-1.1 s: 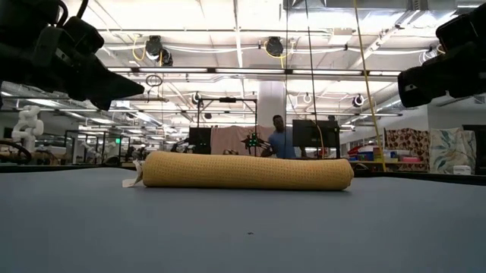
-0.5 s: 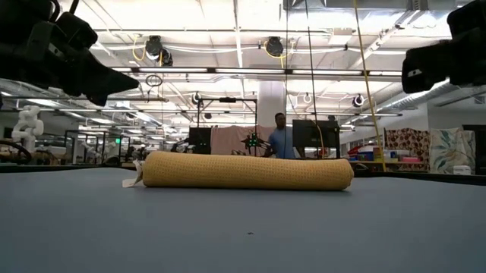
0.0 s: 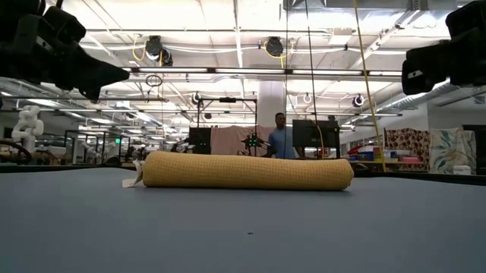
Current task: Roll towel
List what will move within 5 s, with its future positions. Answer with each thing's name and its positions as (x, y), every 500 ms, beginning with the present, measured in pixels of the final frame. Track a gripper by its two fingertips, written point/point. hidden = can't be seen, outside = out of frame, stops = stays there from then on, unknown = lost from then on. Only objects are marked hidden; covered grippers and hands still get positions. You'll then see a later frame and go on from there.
robot's left gripper: (127, 76)/(127, 76) (119, 58)/(118, 58) (119, 59)/(118, 58) (123, 64)/(122, 64) stops
robot's right gripper: (409, 55)/(409, 55) (405, 57)/(405, 57) (399, 59)/(399, 59) stops

